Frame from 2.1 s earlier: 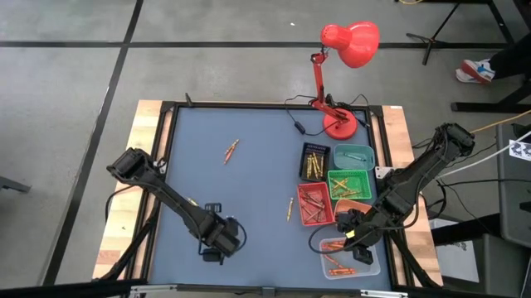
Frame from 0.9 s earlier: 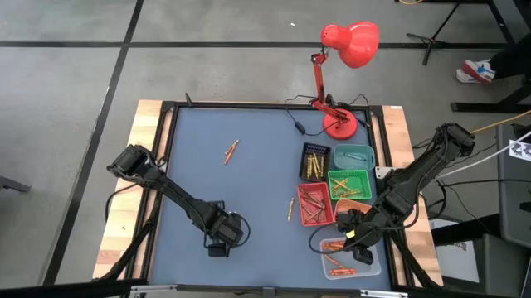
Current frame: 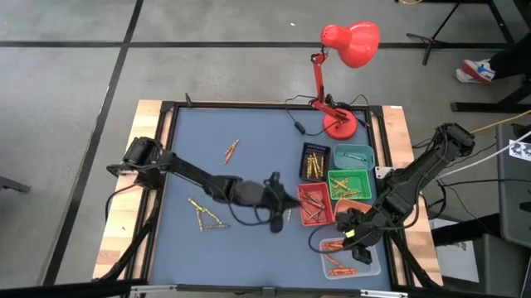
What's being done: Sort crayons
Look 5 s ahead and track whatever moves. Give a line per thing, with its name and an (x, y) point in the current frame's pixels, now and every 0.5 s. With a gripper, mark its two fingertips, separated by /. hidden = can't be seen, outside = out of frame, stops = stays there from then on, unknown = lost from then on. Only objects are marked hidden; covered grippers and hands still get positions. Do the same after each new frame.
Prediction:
red crayon: (300, 204) (309, 194) (312, 198) (313, 199) (313, 199) (313, 199) (313, 199) (313, 199) (313, 199) (313, 199) hidden
reddish-brown crayon: (217, 226) (217, 226) (217, 226) (217, 226) hidden hidden hidden hidden (260, 231) (274, 219) (282, 211)
robot's left gripper: (300, 206)/(301, 207) (309, 191)/(310, 193) (309, 194)/(309, 199) (252, 222)/(252, 226) (212, 227)/(212, 232) (210, 226)/(211, 230) (212, 230)/(212, 230) (223, 237)/(223, 237) (254, 235)/(254, 235) (275, 218)/(275, 218) (288, 205)/(288, 205)
robot's right gripper: (343, 249)/(343, 246) (342, 248)/(342, 245) (342, 248)/(342, 245) (342, 248)/(342, 245) (342, 249)/(342, 246) (340, 248)/(340, 245) (325, 226)/(325, 223) (322, 228)/(323, 223) (311, 218)/(312, 209) (307, 219)/(307, 208) (295, 206)/(295, 196)

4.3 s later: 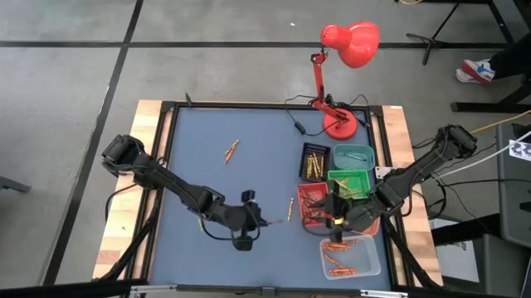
reddish-brown crayon: (271, 223) (279, 215) (286, 207) (291, 201) (300, 202) (312, 209) (314, 215) stops
robot's left gripper: (267, 225)/(267, 225) (285, 209)/(285, 210) (290, 200)/(290, 201) (289, 200)/(289, 200) (290, 193)/(290, 198) (284, 164)/(286, 169) (256, 138)/(258, 142) (238, 133)/(241, 136) (238, 134)/(241, 137) (237, 141)/(240, 144) (238, 142)/(239, 143)
robot's right gripper: (309, 217)/(309, 208) (301, 213)/(301, 202) (290, 210)/(289, 199) (287, 202)/(287, 200) (292, 197)/(292, 196) (318, 196)/(318, 193) (317, 199)/(318, 195) stops

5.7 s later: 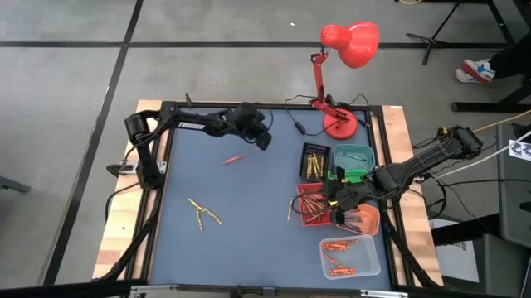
orange crayon: (233, 159) (236, 166) (237, 170) (239, 175) (240, 176) (241, 177) (241, 177) hidden hidden hidden (293, 208)
robot's left gripper: (268, 137)/(269, 137) (293, 145)/(293, 145) (307, 151)/(307, 151) (319, 155)/(319, 157) (319, 158)/(320, 162) (290, 161)/(291, 166) (248, 173)/(249, 177) (235, 177)/(236, 181) (243, 181)/(243, 181) (278, 206)/(278, 206) (293, 210)/(293, 210)
robot's right gripper: (317, 200)/(318, 193) (317, 200)/(317, 194) (313, 201)/(314, 195) (313, 201)/(314, 194) (314, 201)/(314, 194) (314, 201)/(314, 194) (314, 201)/(314, 194) (314, 201)/(314, 194) (306, 203)/(306, 196) (302, 203)/(302, 196) (302, 207)/(302, 200)

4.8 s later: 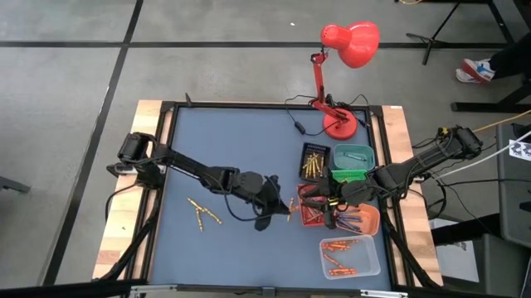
orange crayon: (291, 209) (296, 206) (299, 203) (304, 208) (315, 220) (327, 233) (343, 251) (335, 256) stops
robot's left gripper: (290, 212)/(290, 212) (296, 207)/(296, 207) (297, 204)/(297, 204) (297, 204)/(297, 205) (295, 210)/(294, 215) (286, 222)/(285, 227) (262, 225)/(261, 229) (217, 212)/(216, 217) (213, 211)/(211, 216) (213, 211)/(212, 215) (229, 211)/(229, 212)
robot's right gripper: (302, 204)/(302, 197) (302, 207)/(302, 200) (299, 205)/(299, 198) (299, 201)/(299, 201) (303, 214)/(303, 214) (328, 234)/(328, 233) (344, 251)/(344, 249) (344, 253)/(342, 246) (340, 250)/(339, 242) (335, 244)/(334, 237) (319, 218)/(319, 210)

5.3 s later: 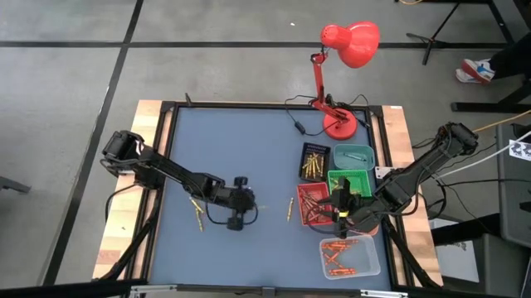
yellow crayon: (257, 207) (278, 198) (282, 198) (283, 199) (284, 199) (297, 196) (317, 192) (337, 187) stops
robot's left gripper: (252, 208)/(252, 208) (283, 195)/(283, 195) (282, 201)/(282, 202) (282, 201)/(282, 201) (282, 201)/(282, 202) (282, 200)/(282, 202) (280, 200)/(280, 206) (279, 200)/(279, 206) (273, 200)/(273, 205) (230, 209)/(232, 212) (198, 220)/(203, 222)
robot's right gripper: (317, 212)/(318, 203) (301, 205)/(303, 196) (284, 205)/(284, 195) (283, 204)/(283, 197) (283, 201)/(283, 201) (283, 199)/(283, 198) (292, 193)/(292, 193) (333, 182)/(333, 181) (343, 181)/(344, 180) stops

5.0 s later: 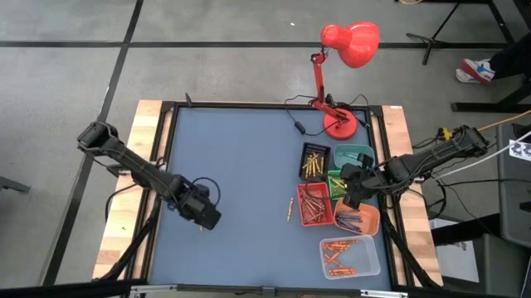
golden yellow crayon: (199, 219) (199, 219) (197, 221) (197, 222) hidden (266, 212) (289, 166) (308, 159) (314, 163) (314, 166) (314, 168)
robot's left gripper: (198, 220)/(203, 222) (195, 220)/(200, 222) (196, 220)/(201, 222) (196, 220)/(199, 222) (213, 226)/(213, 227) (266, 216)/(266, 216) (290, 170)/(290, 170) (309, 160)/(309, 160) (313, 156)/(314, 159) (308, 161)/(309, 166) (276, 176)/(276, 181)
robot's right gripper: (341, 184)/(344, 178) (339, 185)/(341, 179) (339, 185)/(341, 179) (339, 185)/(341, 179) (324, 189)/(326, 183) (320, 190)/(321, 184) (318, 190)/(319, 185) (318, 190)/(320, 185) (318, 190)/(320, 185) (306, 197)/(307, 191) (295, 215)/(293, 208)

